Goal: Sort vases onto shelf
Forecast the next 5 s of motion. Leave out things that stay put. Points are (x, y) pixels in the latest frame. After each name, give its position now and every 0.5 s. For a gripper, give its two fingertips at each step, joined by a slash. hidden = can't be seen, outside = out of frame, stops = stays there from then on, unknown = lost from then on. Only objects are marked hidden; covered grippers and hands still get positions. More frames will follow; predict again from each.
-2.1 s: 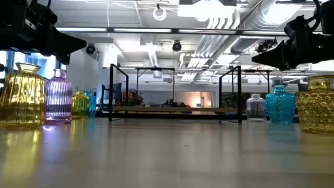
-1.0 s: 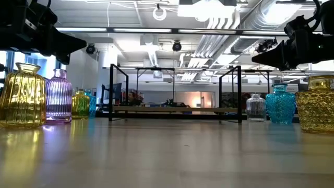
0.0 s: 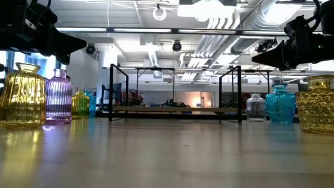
robot's left gripper: (86, 44)/(86, 44) (86, 43)/(86, 43) (86, 30)/(86, 30) (88, 28)/(88, 28) (88, 39)/(88, 39) (89, 45)/(89, 45) stops
robot's right gripper: (252, 59)/(252, 59) (252, 59)/(252, 59) (252, 60)/(252, 60) (252, 42)/(252, 42) (259, 43)/(260, 43) (264, 59)/(273, 62) (274, 65)/(284, 66) (276, 78)/(285, 78) (281, 88)/(291, 87) (279, 93)/(288, 92) (283, 93)/(284, 93)

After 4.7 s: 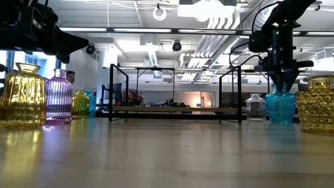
blue textured glass vase: (281, 104) (282, 103) (285, 100) (287, 89) (268, 69) (226, 45) (197, 42) (196, 67) (208, 83) (213, 89) (214, 89)
robot's right gripper: (280, 93)/(286, 93) (283, 93)/(285, 93) (286, 87)/(287, 87) (282, 77)/(282, 77) (281, 56)/(282, 57) (230, 20)/(231, 21) (198, 35)/(199, 35) (194, 56)/(194, 56) (204, 70)/(204, 71) (211, 78)/(210, 78) (214, 78)/(212, 79)

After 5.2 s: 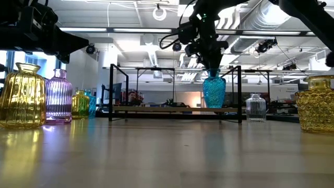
robot's right gripper: (214, 78)/(212, 79) (214, 79)/(213, 79) (214, 75)/(213, 76) (214, 75)/(213, 75) (215, 70)/(213, 70) (214, 53)/(214, 54) (207, 57)/(207, 57) (205, 75)/(205, 75) (205, 78)/(205, 78) (209, 72)/(209, 72) (218, 83)/(218, 83)

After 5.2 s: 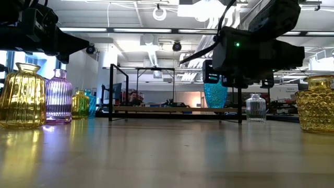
robot's right gripper: (221, 84)/(221, 84) (216, 85)/(216, 85) (218, 88)/(218, 88) (219, 91)/(219, 91) (216, 96)/(216, 96) (196, 94)/(196, 94) (214, 71)/(214, 71) (212, 83)/(212, 83) (213, 83)/(213, 83) (219, 83)/(219, 83) (216, 83)/(216, 83)

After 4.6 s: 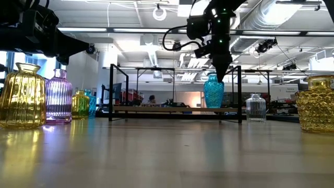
robot's right gripper: (219, 83)/(219, 83) (216, 83)/(216, 83) (214, 83)/(214, 83) (212, 84)/(212, 84) (210, 83)/(210, 83) (209, 83)/(209, 83) (217, 84)/(217, 84) (221, 84)/(221, 84) (217, 84)/(217, 84) (222, 78)/(222, 78) (219, 79)/(219, 79)

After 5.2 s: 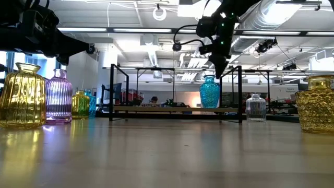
robot's left gripper: (89, 47)/(89, 47) (89, 47)/(89, 47) (89, 47)/(89, 47) (89, 47)/(89, 47) (89, 47)/(89, 47) (87, 44)/(87, 44) (85, 40)/(85, 40) (87, 41)/(87, 41) (88, 42)/(88, 42) (88, 47)/(88, 47) (88, 51)/(88, 51)
robot's right gripper: (216, 79)/(216, 79) (216, 79)/(216, 79) (209, 78)/(209, 78) (207, 85)/(207, 85) (205, 85)/(205, 85) (201, 70)/(201, 70) (183, 68)/(183, 68) (269, 45)/(269, 45) outside outside outside

